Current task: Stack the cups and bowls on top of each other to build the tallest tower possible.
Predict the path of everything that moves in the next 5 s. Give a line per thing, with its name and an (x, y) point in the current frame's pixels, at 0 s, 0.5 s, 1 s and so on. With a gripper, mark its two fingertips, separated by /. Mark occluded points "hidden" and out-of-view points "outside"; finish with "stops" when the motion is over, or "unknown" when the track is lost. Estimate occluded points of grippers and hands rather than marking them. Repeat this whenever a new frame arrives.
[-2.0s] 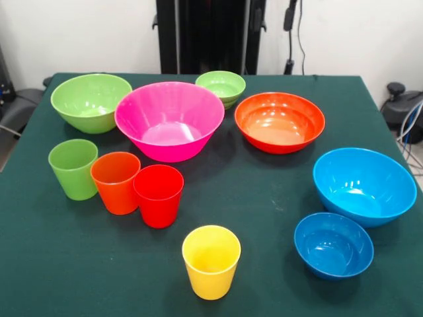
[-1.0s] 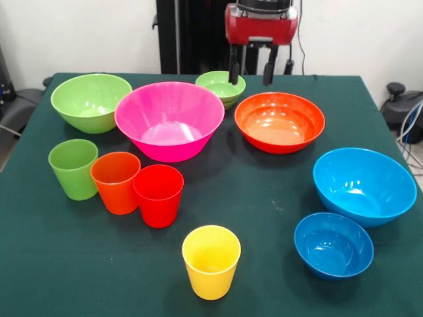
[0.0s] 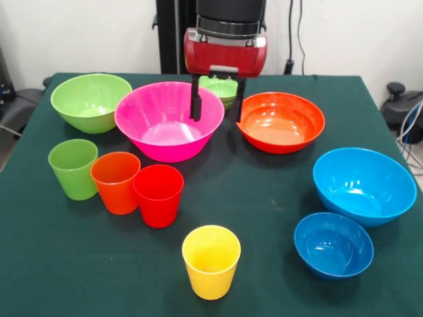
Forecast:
gripper: (233, 121)/(204, 119) (243, 142)/(214, 141) (276, 153)/(247, 153) (333, 157)/(303, 161) (381, 162)/(350, 169) (393, 175)/(365, 181) (377, 176)/(349, 181) (347, 177)/(318, 180) (323, 180)/(294, 182) (312, 183)/(284, 184) (321, 181)/(293, 183)

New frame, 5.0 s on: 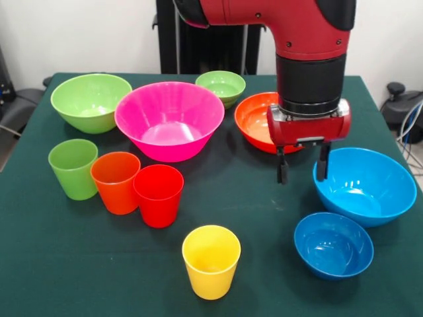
large blue bowl: (364, 187) (364, 187) (363, 187) (355, 184) (342, 179) (342, 179) (344, 180) (363, 189) (373, 193) (371, 193) (355, 186)
small blue bowl: (334, 246) (334, 246) (334, 246) (333, 246) (332, 247) (332, 247) (332, 247) (332, 252) stops
gripper: (319, 181)/(290, 183) (334, 181)/(306, 185) (329, 189)/(303, 192) (321, 193)/(297, 196) (320, 196)/(296, 199) (320, 197)/(296, 199) (320, 197)/(297, 200) (325, 199)/(311, 201) (332, 206)/(331, 206) (331, 206)/(330, 206) (322, 196)/(321, 196)

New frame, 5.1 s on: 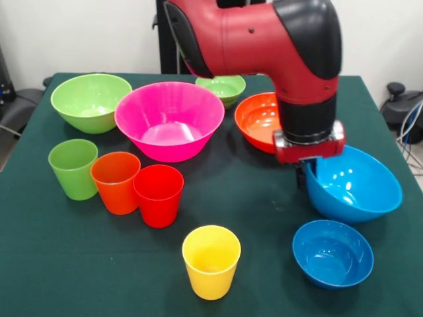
large blue bowl: (352, 184) (311, 169) (287, 159) (280, 153) (267, 148) (254, 153) (255, 155) (257, 156) (249, 160) stops
shallow orange bowl: (280, 123) (280, 123) (277, 118) (275, 114) stops
gripper: (314, 190)/(314, 190) (272, 173)/(272, 173) (249, 161)/(249, 161) (242, 154)/(242, 154) (232, 150)/(232, 150) (228, 147)/(221, 148) (239, 145)/(217, 149) (242, 144)/(219, 148) (238, 135)/(214, 139) (234, 127)/(209, 131) (234, 126)/(209, 130)

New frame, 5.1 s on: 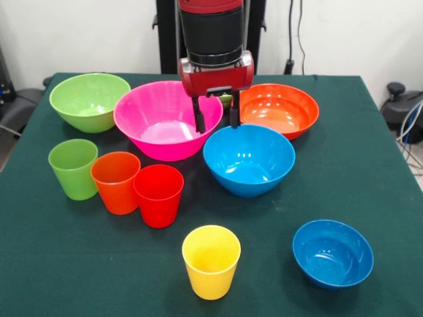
gripper: (232, 128)/(207, 131) (222, 131)/(194, 134) (197, 131)/(168, 133) (170, 137)/(139, 137) (157, 145)/(127, 146) (165, 156)/(136, 157) (177, 166)/(150, 168) (183, 170)/(157, 172) (189, 174)/(163, 177) (192, 182)/(167, 186) (191, 193)/(167, 196)

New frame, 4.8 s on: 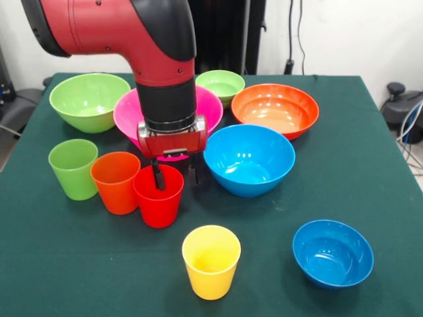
red cup: (159, 195) (159, 195) (159, 195) (154, 198) (156, 198) (162, 194) (171, 166) (206, 137) (221, 128) (235, 123) (249, 130)
gripper: (193, 186)/(168, 189) (189, 195)/(164, 199) (190, 200)/(165, 203) (185, 202)/(180, 203) (179, 201)/(179, 201) (188, 197)/(188, 197) (198, 170)/(198, 170) (231, 141)/(231, 141) (252, 127)/(252, 127) (257, 123)/(257, 123) (270, 128)/(270, 128)

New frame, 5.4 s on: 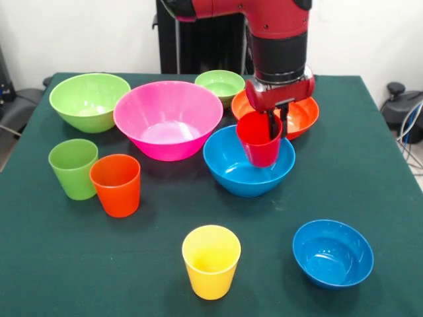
red cup: (260, 138) (254, 143) (244, 141) (239, 140) (243, 144) (245, 146) (246, 147) (245, 147) (247, 147) stops
gripper: (281, 138)/(281, 138) (272, 141)/(272, 141) (262, 140)/(262, 140) (258, 139)/(258, 139) (262, 145)/(262, 145) (267, 148)/(267, 148) (267, 148)/(267, 148) (267, 148)/(267, 148) (263, 147)/(263, 147) (274, 145)/(253, 149) (275, 145)/(254, 149)

